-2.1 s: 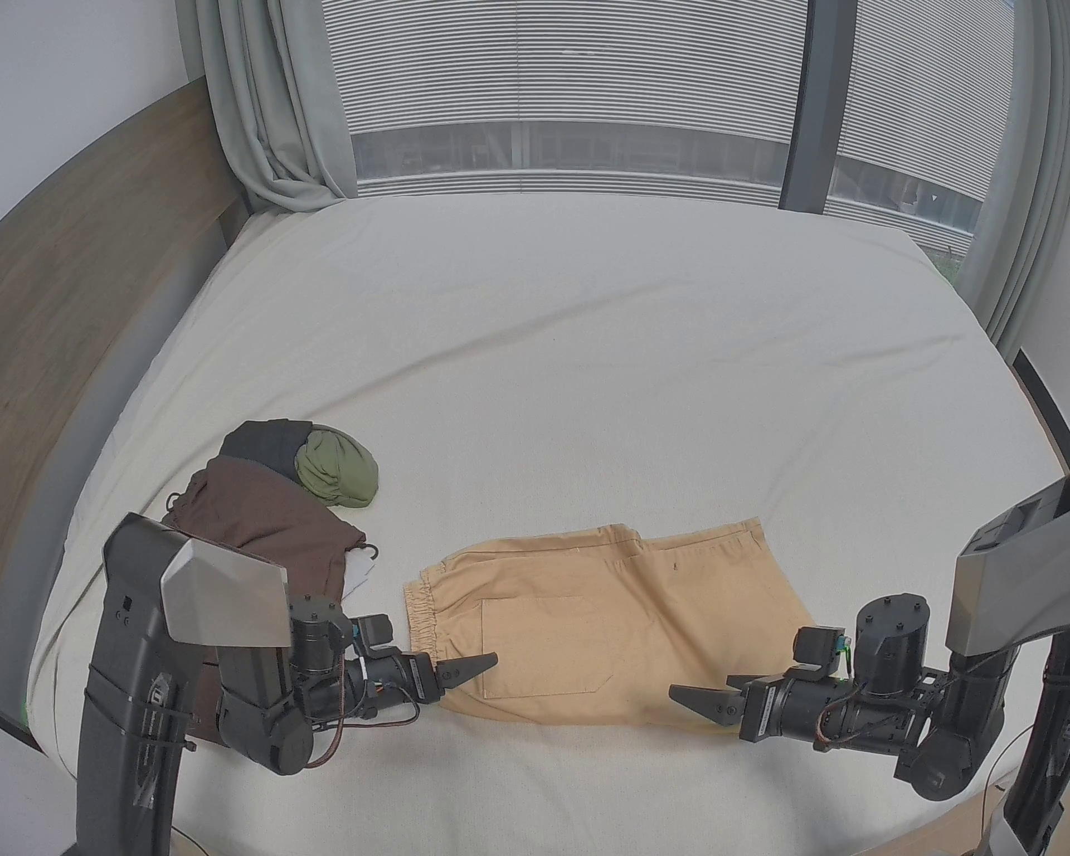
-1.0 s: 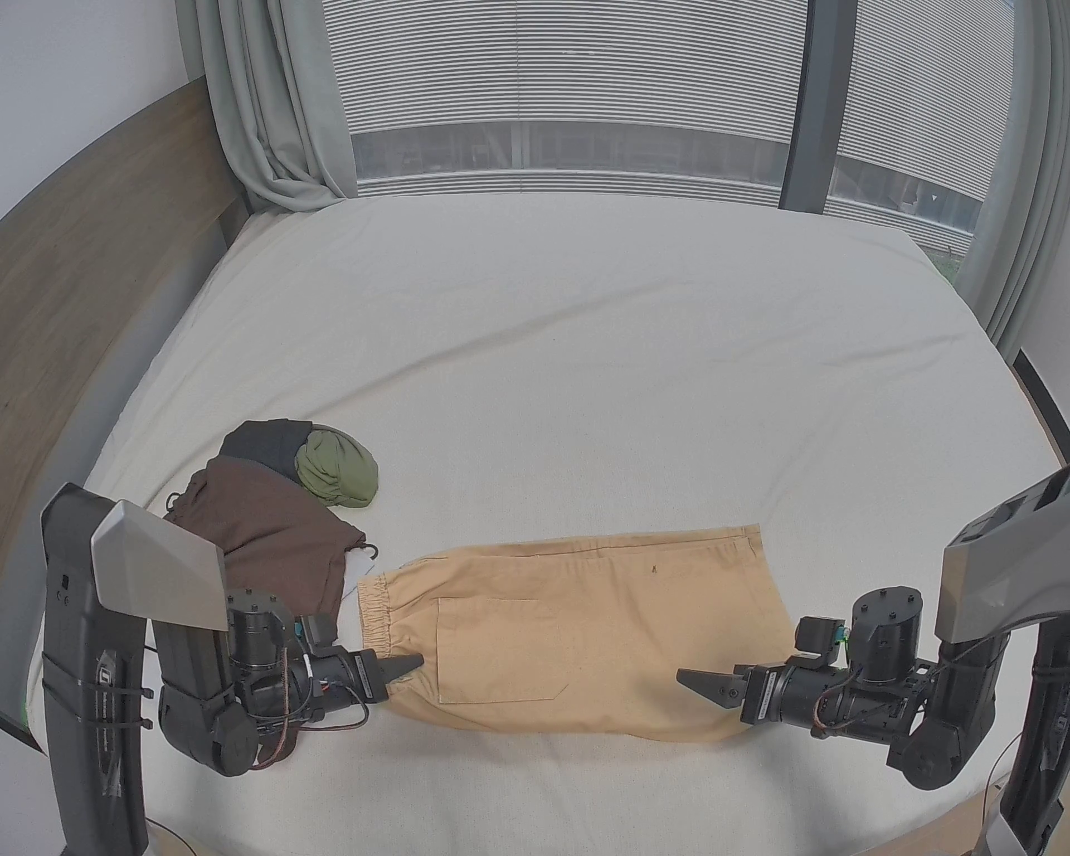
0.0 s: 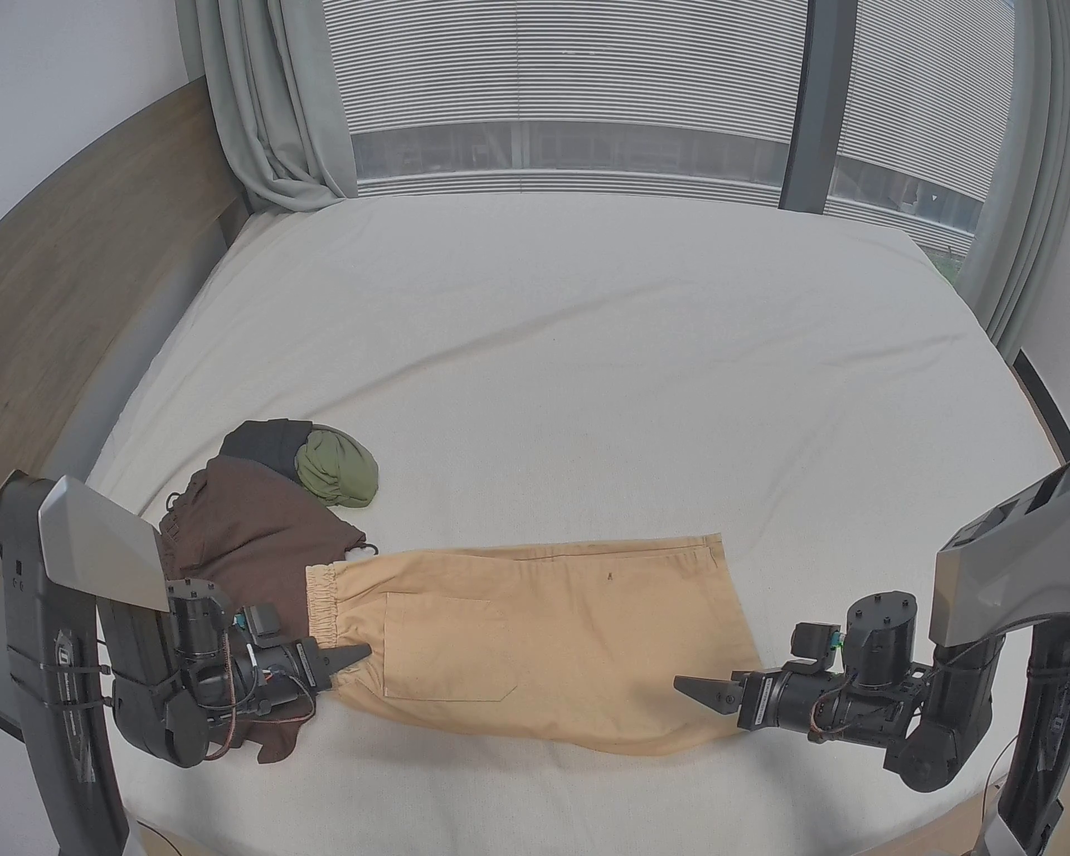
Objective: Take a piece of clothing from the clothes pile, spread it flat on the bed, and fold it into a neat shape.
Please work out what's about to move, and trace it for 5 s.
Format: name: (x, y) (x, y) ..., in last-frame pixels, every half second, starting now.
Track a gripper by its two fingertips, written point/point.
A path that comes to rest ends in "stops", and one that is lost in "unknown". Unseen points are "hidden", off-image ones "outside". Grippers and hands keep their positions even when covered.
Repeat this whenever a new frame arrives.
tan shorts: (542, 644) (554, 641) (566, 639) (588, 640) (615, 639) (630, 637) (640, 635) (650, 637) (650, 639) (654, 642) (657, 645)
robot's left gripper: (362, 648)/(367, 647) (369, 633)/(373, 631) (417, 623)/(422, 623) (476, 602)/(482, 602) (534, 596)/(541, 597) (585, 597)/(592, 597) (629, 614)/(635, 615) (667, 640)/(673, 641) (670, 645)/(677, 646) (648, 639)/(703, 647) (618, 609)/(674, 613)
robot's right gripper: (679, 676)/(735, 670) (679, 676)/(735, 671) (678, 676)/(734, 669) (683, 662)/(738, 657) (695, 638)/(749, 635) (712, 609)/(764, 611) (722, 591)/(772, 595) (731, 577)/(780, 584) stops

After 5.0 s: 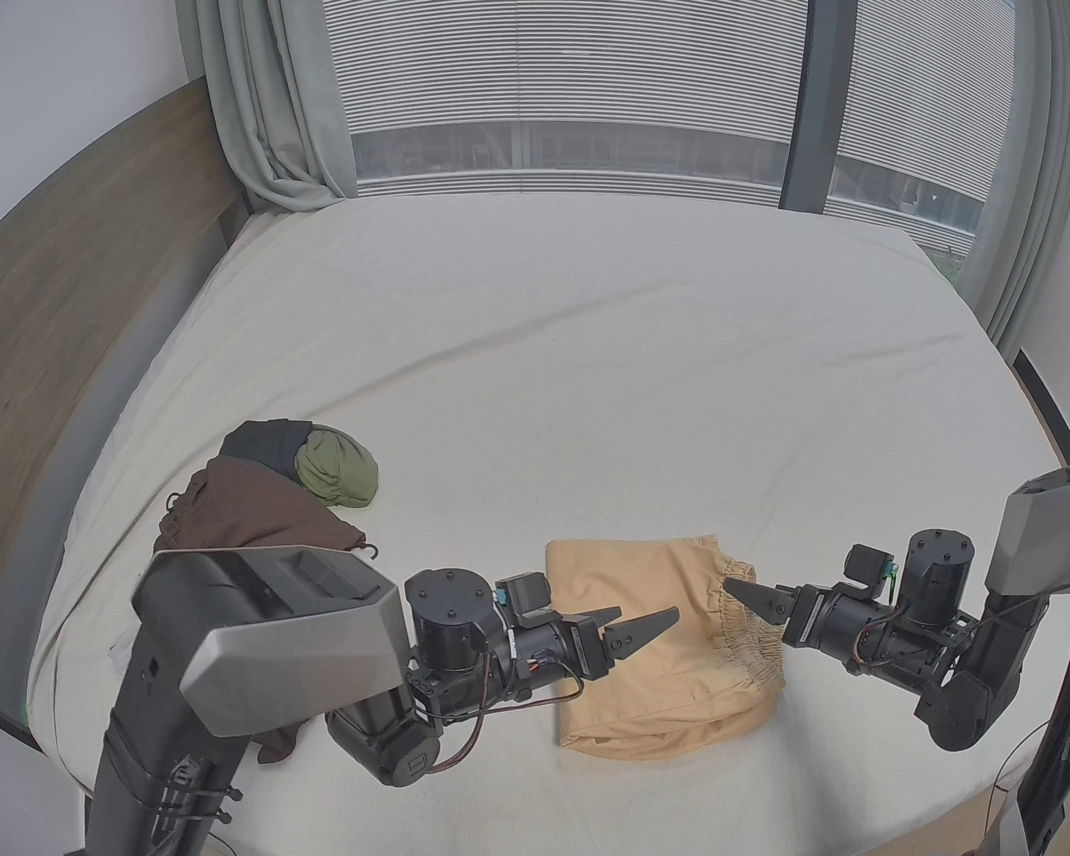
robot's left gripper: (618, 609)/(674, 613) (552, 599)/(602, 596) (417, 595)/(443, 596) (352, 586)/(383, 601) (350, 592)/(381, 605) (353, 601)/(384, 612) (354, 606)/(387, 617) (355, 607)/(387, 618) (355, 612)/(390, 629) stops
robot's right gripper: (730, 578)/(779, 585) (728, 579)/(778, 586) (715, 553)/(765, 561) (728, 565)/(780, 567) (717, 593)/(734, 593) (748, 597)/(753, 597) (756, 602)/(763, 602) (747, 610)/(803, 609) (752, 655)/(808, 652) (717, 686)/(774, 684) (695, 708)/(753, 704)

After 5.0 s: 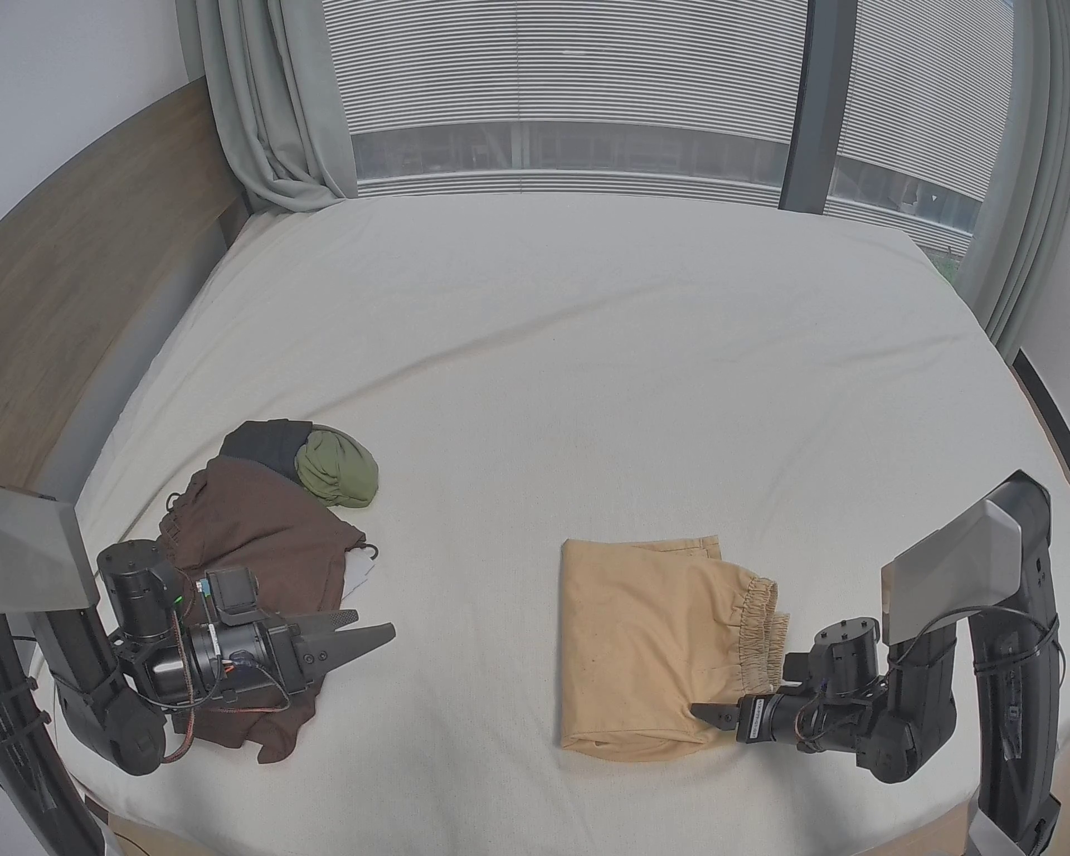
tan shorts: (667, 647) (670, 647) (666, 644) (667, 637) (666, 621) (661, 600) (655, 560) (644, 515) (625, 490) (600, 468) (583, 448)
robot's right gripper: (695, 708)/(753, 704) (720, 709)/(729, 709) (715, 690)/(725, 689) (717, 654)/(727, 653) (713, 611)/(722, 610) (702, 575)/(712, 574) (692, 539)/(702, 539) (686, 476)/(695, 478) (660, 439)/(670, 442) (631, 419)/(641, 423) (612, 401)/(622, 404)

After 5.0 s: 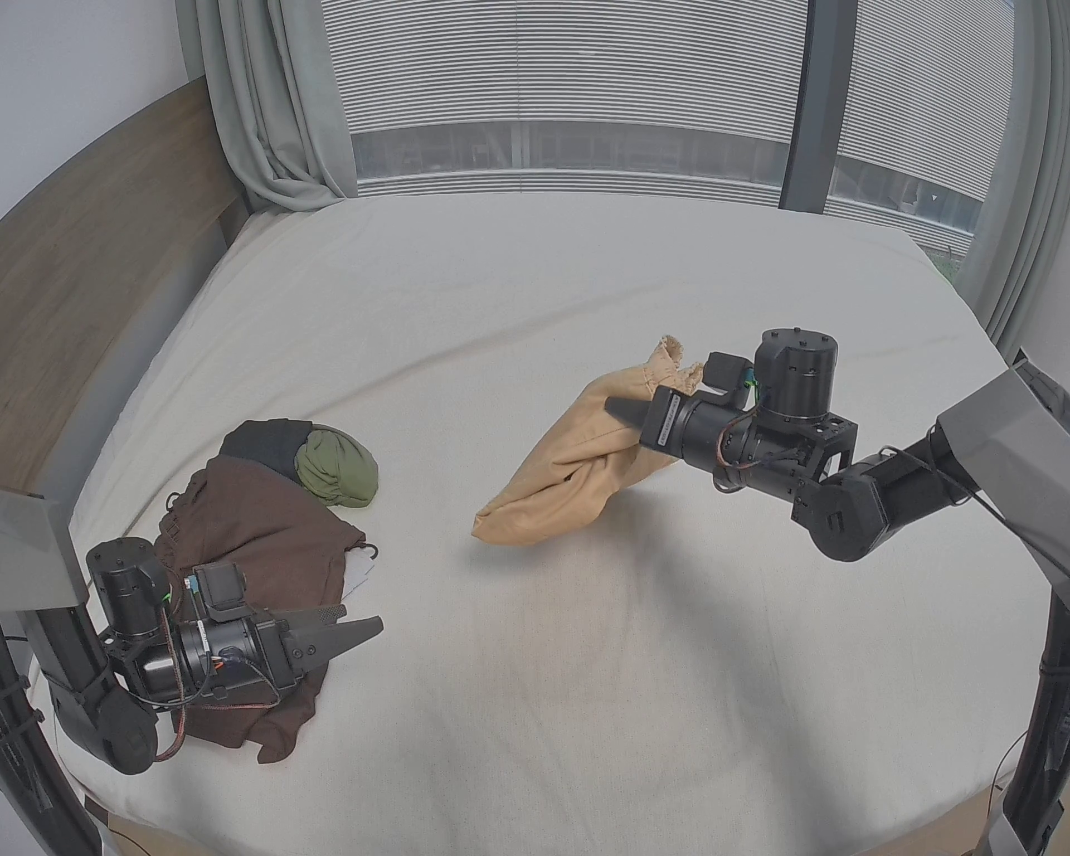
tan shorts: (583, 448) (567, 416) (571, 456) (575, 497) (578, 537) stops
robot's left gripper: (343, 607)/(377, 624) (341, 606)/(375, 621) (337, 607)/(369, 622) (335, 607)/(367, 623) (334, 606)/(366, 622) (331, 598)/(363, 615) (331, 595)/(363, 612) (332, 597)/(363, 613) (333, 590)/(360, 605) (368, 593)/(381, 633) (363, 631)/(353, 726)
robot's right gripper: (612, 401)/(622, 404) (592, 370)/(602, 374) (586, 465)/(596, 467) (609, 535)/(619, 536) (602, 559)/(656, 565) (668, 500)/(720, 513) (602, 498)/(659, 505) (588, 561)/(645, 563) (600, 552)/(659, 555) (718, 489)/(780, 492) (873, 458)/(926, 465)

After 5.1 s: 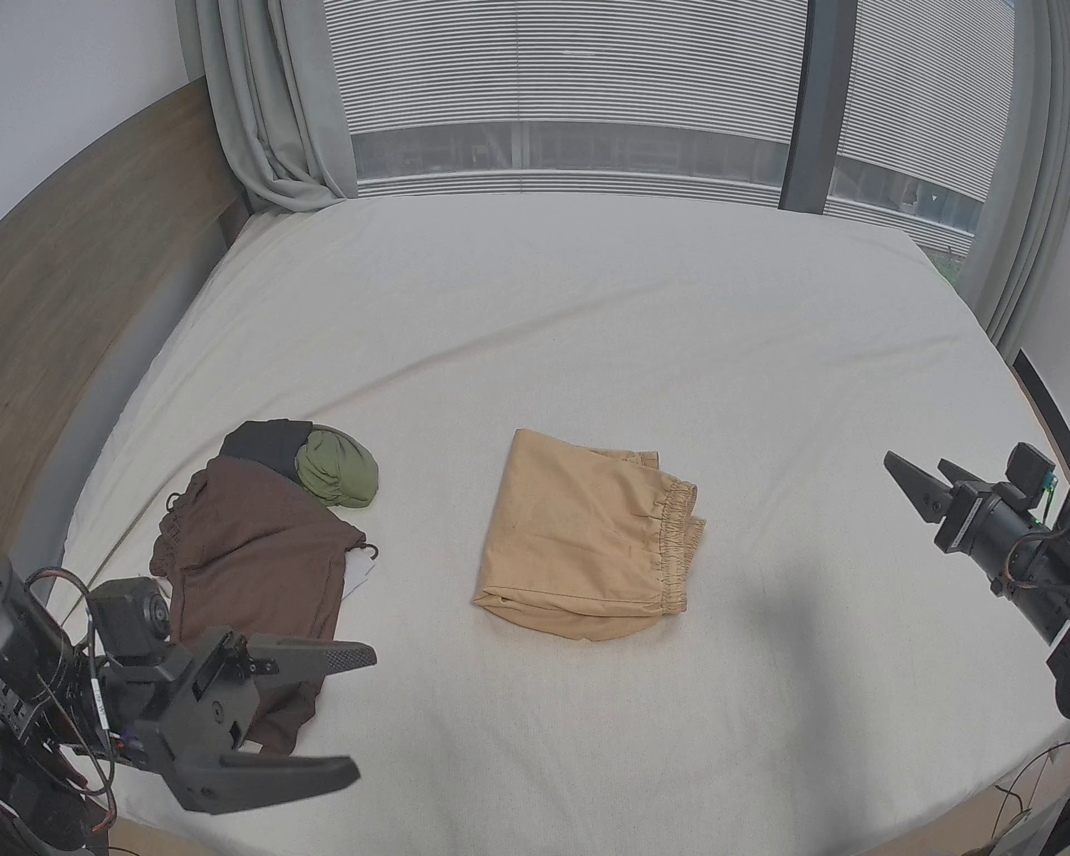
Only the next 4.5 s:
robot's left gripper: (367, 650)/(349, 762) (350, 729)/outside (240, 780)/outside (154, 784)/outside (93, 724)/(156, 805) (52, 716)/(128, 761) stops
robot's right gripper: (890, 454)/(942, 461) (952, 466)/(999, 474) (1014, 504)/(1052, 503) (1006, 697)/(1042, 645) (1029, 682)/outside (1028, 685)/outside (1034, 686)/outside (1030, 692)/outside (1016, 707)/(1069, 673) unknown

